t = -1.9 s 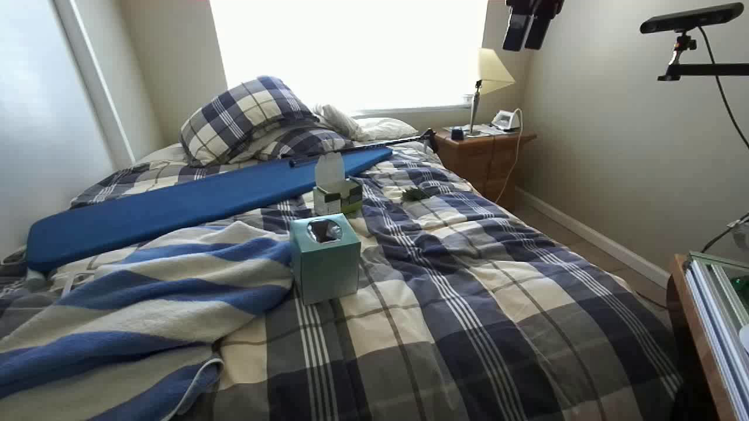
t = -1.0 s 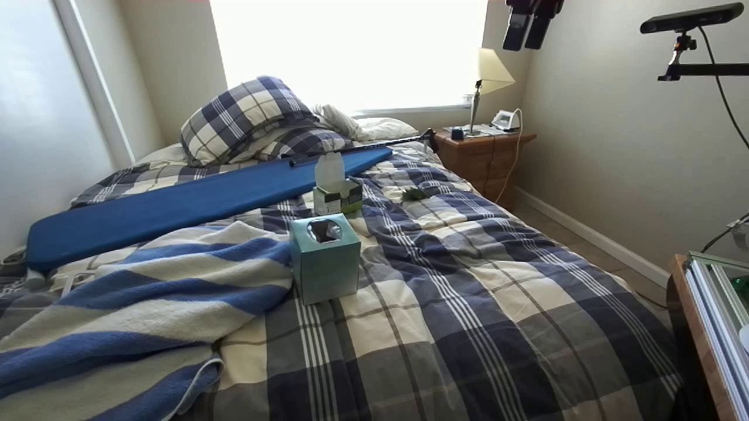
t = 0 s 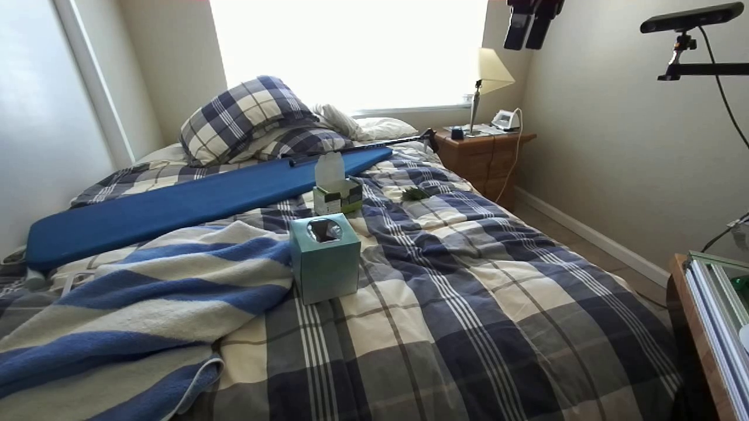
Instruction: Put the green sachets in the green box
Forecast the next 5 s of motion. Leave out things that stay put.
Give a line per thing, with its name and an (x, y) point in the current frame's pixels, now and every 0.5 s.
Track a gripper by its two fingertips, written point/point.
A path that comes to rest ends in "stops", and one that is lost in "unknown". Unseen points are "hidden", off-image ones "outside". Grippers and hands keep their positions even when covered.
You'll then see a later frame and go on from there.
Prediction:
gripper: (532, 49)/(512, 50) (533, 71)/(513, 73) (477, 120)/(459, 134) (457, 142)/(439, 157) (456, 140)/(437, 155) (449, 166)/(431, 181) (437, 185)/(419, 200) (428, 185)/(411, 199) (427, 189)/(409, 201) (420, 193)/(409, 199) (414, 194)/(411, 196)

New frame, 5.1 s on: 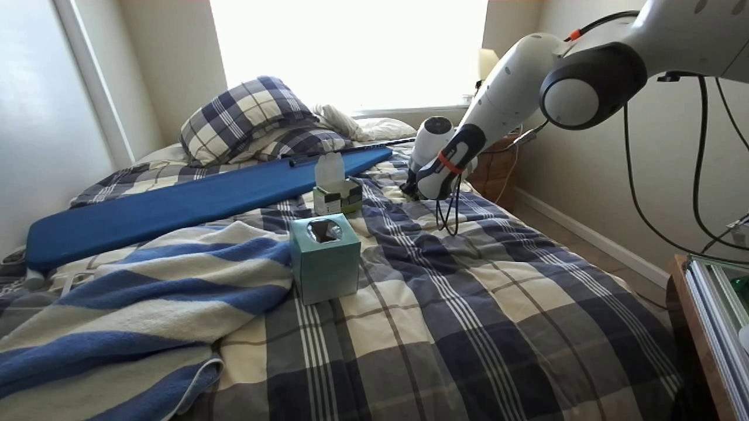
green sachets: (411, 191) (391, 178) (371, 165) (360, 155) (359, 172) (358, 177) (347, 171) (339, 167) (335, 169) (335, 173) (335, 182)
gripper: (413, 194)/(410, 196) (403, 184)/(400, 186) (372, 159)/(368, 160) (361, 145)/(356, 144) (362, 163)/(358, 161) (361, 171)/(357, 169) (353, 166)/(349, 165) (342, 162)/(339, 160) (340, 167)/(337, 165) (339, 171)/(336, 169) (342, 180)/(339, 179)

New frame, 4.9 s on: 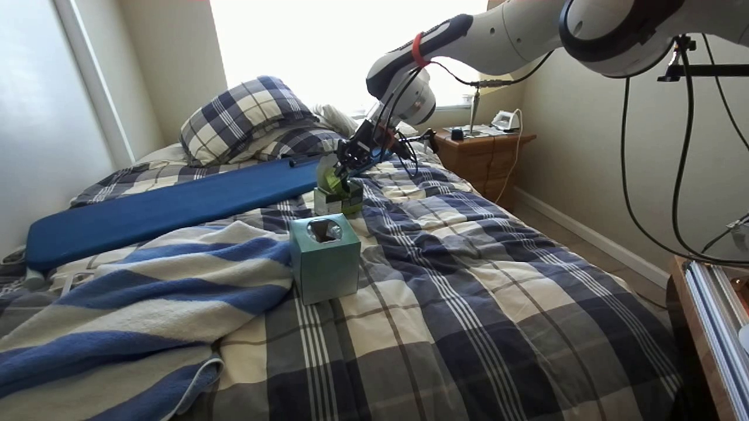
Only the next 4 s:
gripper: (341, 179)/(338, 178) (346, 185)/(343, 184) (351, 189)/(342, 185) (350, 179)/(328, 171) (366, 175)/(342, 172) (370, 180)/(345, 177) (355, 154)/(328, 151) (356, 109)/(329, 110) (366, 103)/(338, 109)

